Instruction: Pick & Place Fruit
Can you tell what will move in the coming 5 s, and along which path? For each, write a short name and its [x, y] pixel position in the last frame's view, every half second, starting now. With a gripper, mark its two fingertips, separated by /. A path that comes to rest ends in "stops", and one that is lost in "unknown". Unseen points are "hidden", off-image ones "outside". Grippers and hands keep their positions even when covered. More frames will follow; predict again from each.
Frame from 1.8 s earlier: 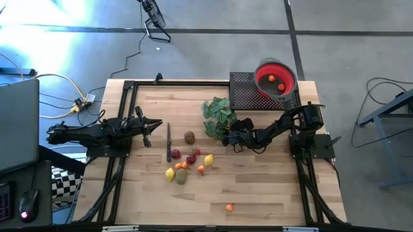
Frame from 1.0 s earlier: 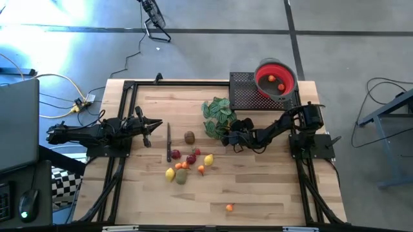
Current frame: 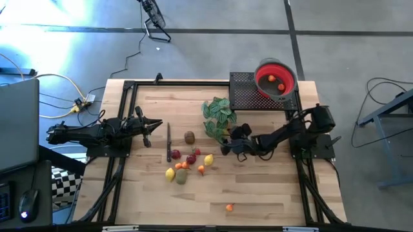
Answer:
robot's right gripper: [219, 137]/[226, 131] [220, 141]/[224, 136] [220, 146]/[223, 140] [222, 145]/[226, 137] [221, 147]/[225, 140] [219, 151]/[223, 144] [209, 151]/[212, 143] [208, 141]/[210, 132] [211, 140]/[210, 130] [213, 138]/[212, 128] [210, 134]/[206, 125]

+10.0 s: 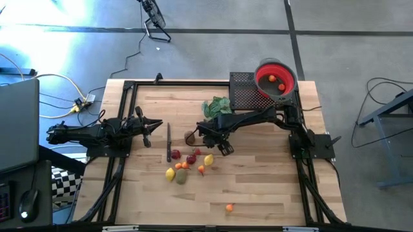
robot's right gripper: [220, 146]/[217, 139] [219, 146]/[216, 139] [218, 147]/[215, 140] [217, 147]/[213, 140] [215, 148]/[211, 139] [215, 148]/[211, 140] [215, 148]/[211, 140] [211, 145]/[208, 137] [205, 128]/[204, 118] [229, 88]/[234, 79] [255, 73]/[263, 67]

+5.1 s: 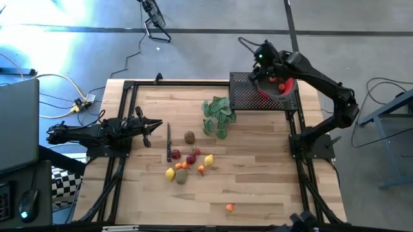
robot's right gripper: [258, 71]/[267, 66] [267, 74]/[275, 70] [265, 79]/[273, 76] [265, 80]/[274, 76] [267, 80]/[276, 75] [269, 77]/[278, 73] [262, 82]/[263, 82] [242, 101]/[242, 101] [231, 112]/[231, 112] [227, 120]/[227, 120] [222, 134]/[222, 134]

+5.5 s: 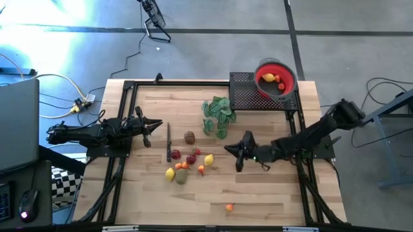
robot's right gripper: [224, 148]/[224, 148] [228, 161]/[228, 161] [222, 169]/[222, 169] [224, 175]/[224, 175] [221, 187]/[221, 187] [229, 201]/[229, 201] [231, 206]/[231, 206] [240, 219]/[241, 213] [239, 205]/[239, 197] [236, 207]/[236, 199] [235, 209]/[234, 201]

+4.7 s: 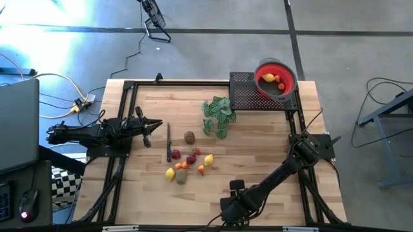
orange-red cherry: hidden hidden hidden hidden hidden hidden hidden [192, 177] [190, 172] [192, 149] [204, 122]
robot's right gripper: [235, 208]/[234, 201] [234, 208]/[233, 201] [233, 206]/[233, 204] [233, 205]/[233, 205] [231, 208]/[231, 208] [220, 205]/[220, 205] [205, 192]/[205, 192] [197, 176]/[197, 176] [194, 172]/[194, 172] [198, 150]/[198, 150] [211, 125]/[211, 125]

